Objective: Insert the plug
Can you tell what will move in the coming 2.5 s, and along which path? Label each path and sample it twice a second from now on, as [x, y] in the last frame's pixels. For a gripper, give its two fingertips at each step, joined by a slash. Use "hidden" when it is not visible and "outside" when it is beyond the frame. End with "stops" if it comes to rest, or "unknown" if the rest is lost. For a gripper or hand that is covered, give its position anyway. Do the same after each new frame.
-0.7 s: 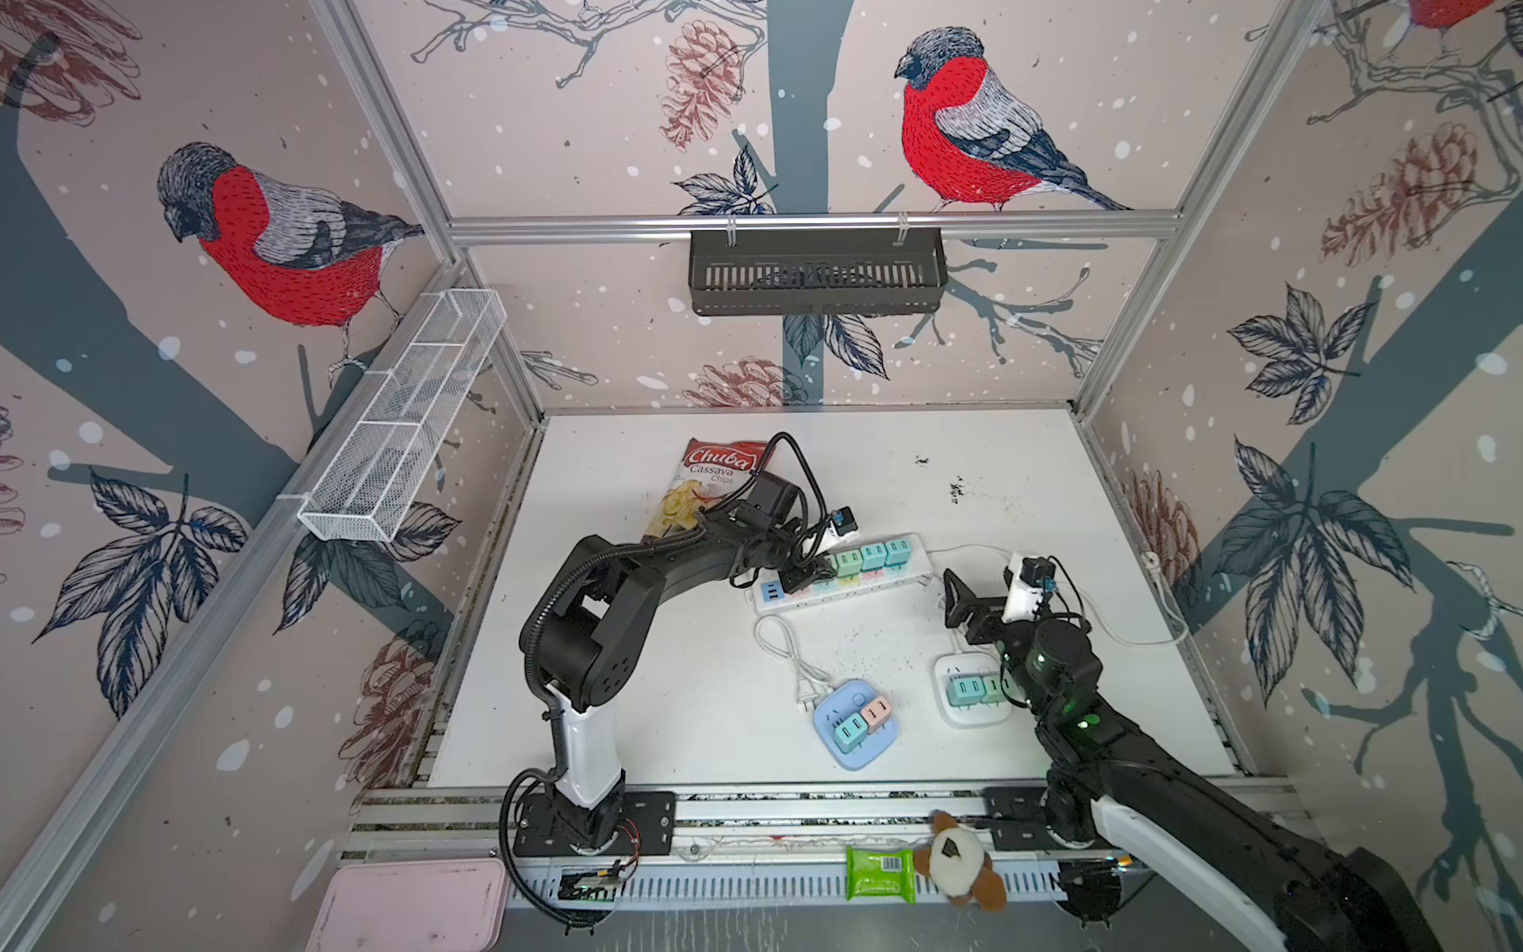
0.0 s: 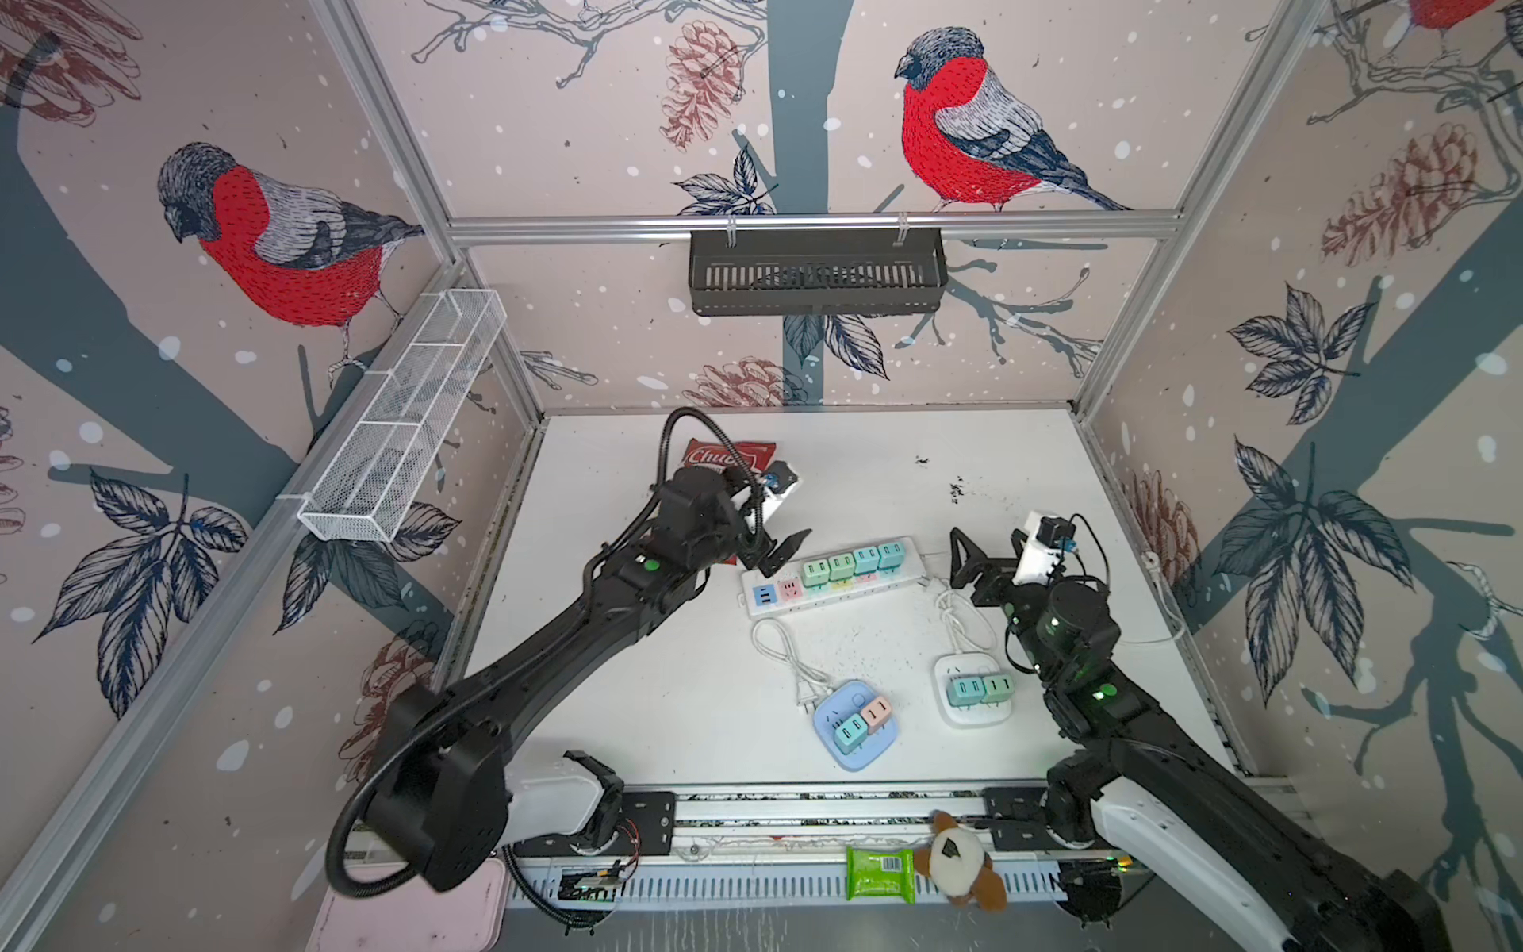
left gripper: [773, 502]/[811, 531] [590, 549]/[662, 549] [560, 569]/[625, 555] [574, 539]/[634, 540] [585, 530]/[649, 536] [592, 528]/[654, 535]
right gripper: [954, 526]/[1016, 528] [980, 513]/[1038, 518] [1017, 538]/[1068, 541] [1009, 531]/[1066, 525] [1009, 535]/[1064, 530] [1009, 524]/[1062, 516]

